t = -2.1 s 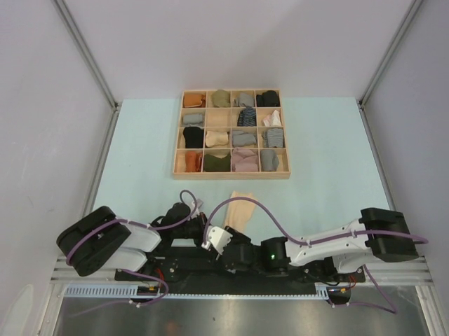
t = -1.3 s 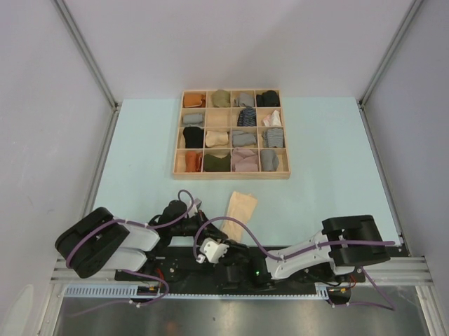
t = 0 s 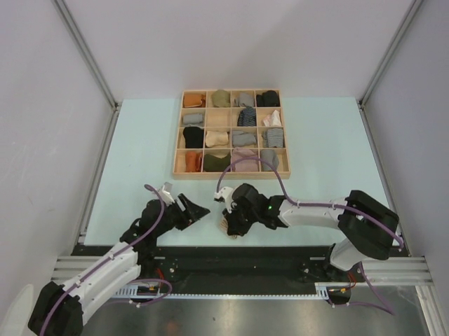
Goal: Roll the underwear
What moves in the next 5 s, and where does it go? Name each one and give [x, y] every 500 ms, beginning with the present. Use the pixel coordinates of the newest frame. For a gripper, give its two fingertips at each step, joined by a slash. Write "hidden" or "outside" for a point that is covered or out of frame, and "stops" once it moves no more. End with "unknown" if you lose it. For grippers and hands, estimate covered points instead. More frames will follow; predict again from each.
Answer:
beige underwear: [237, 214] [237, 214] [238, 214] [240, 211] [243, 207] [244, 204] [245, 202] [245, 202] [245, 203] [244, 207] [239, 213]
robot's left gripper: [199, 217]/[208, 211] [207, 222]/[216, 221] [216, 218]/[225, 219] [227, 216]/[227, 216] [232, 214]/[232, 214] [231, 214]/[231, 214] [232, 214]/[232, 214] [231, 213]/[231, 213] [222, 215]/[230, 211] [206, 206]/[219, 202] [211, 217]/[223, 220]
robot's right gripper: [229, 231]/[229, 231] [230, 225]/[230, 225] [232, 223]/[232, 223] [231, 219]/[238, 213] [232, 203]/[243, 191] [234, 223]/[243, 211] [233, 228]/[238, 218] [234, 224]/[239, 216] [236, 218]/[236, 218] [232, 227]/[232, 227] [235, 221]/[235, 221]

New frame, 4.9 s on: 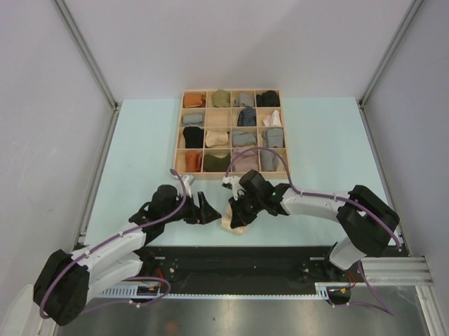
robot's left gripper: [207, 214]/[220, 215] [217, 217]/[228, 221] [221, 214]/[229, 218] [229, 213]/[230, 214] [235, 209]/[235, 209] [235, 208]/[235, 208] [234, 208]/[234, 208] [223, 207]/[232, 205] [206, 205]/[219, 205] [220, 211]/[229, 215] [228, 212]/[228, 212]
robot's right gripper: [233, 225]/[233, 225] [238, 218]/[238, 218] [238, 218]/[238, 218] [239, 216]/[240, 216] [244, 198]/[256, 191] [236, 221]/[245, 209] [237, 224]/[245, 213] [240, 215]/[241, 215] [233, 225]/[233, 225] [234, 223]/[235, 223] [232, 223]/[236, 221]

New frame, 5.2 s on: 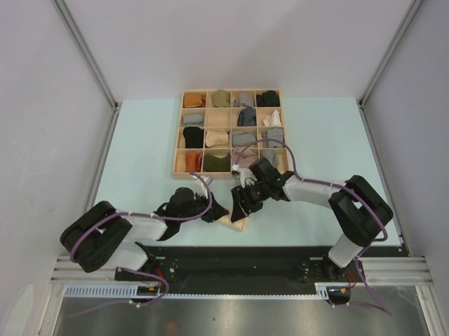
beige underwear: [234, 220] [234, 220] [234, 220] [233, 221] [234, 219] [240, 208] [234, 206] [230, 207] stops
robot's left gripper: [228, 211]/[228, 211] [228, 211]/[228, 211] [227, 212]/[227, 212] [227, 213]/[227, 213] [221, 210]/[226, 211] [201, 185]/[216, 185] [210, 203]/[219, 201] [218, 204]/[222, 202] [221, 210]/[226, 205] [225, 211]/[231, 207] [227, 207]/[228, 207]
robot's right gripper: [232, 220]/[240, 215] [236, 213]/[246, 209] [233, 215]/[241, 213] [231, 218]/[236, 216] [233, 218]/[233, 218] [246, 206]/[246, 206] [238, 204]/[238, 204] [233, 206]/[233, 206] stops

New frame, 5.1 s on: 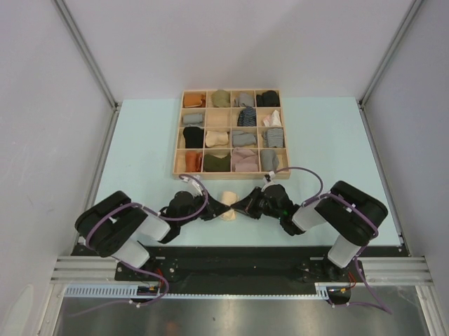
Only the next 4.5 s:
beige underwear: [229, 206] [233, 200] [234, 153] [234, 106] [230, 109] [225, 114] [222, 117] stops
robot's left gripper: [228, 207]/[229, 207] [231, 202]/[232, 202] [234, 173]/[235, 173] [233, 109]/[235, 109] [232, 109]/[233, 109] [223, 117]/[225, 117] [222, 122]/[223, 121] [218, 122]/[227, 116] [209, 124]/[224, 116] [183, 128]/[203, 122]
robot's right gripper: [231, 207]/[231, 207] [238, 199]/[246, 202] [270, 187]/[280, 189] [266, 186]/[277, 189] [260, 173]/[271, 176] [256, 156]/[267, 161] [255, 153]/[266, 158] [256, 152]/[267, 156] [256, 151]/[268, 156] [285, 142]/[297, 147]

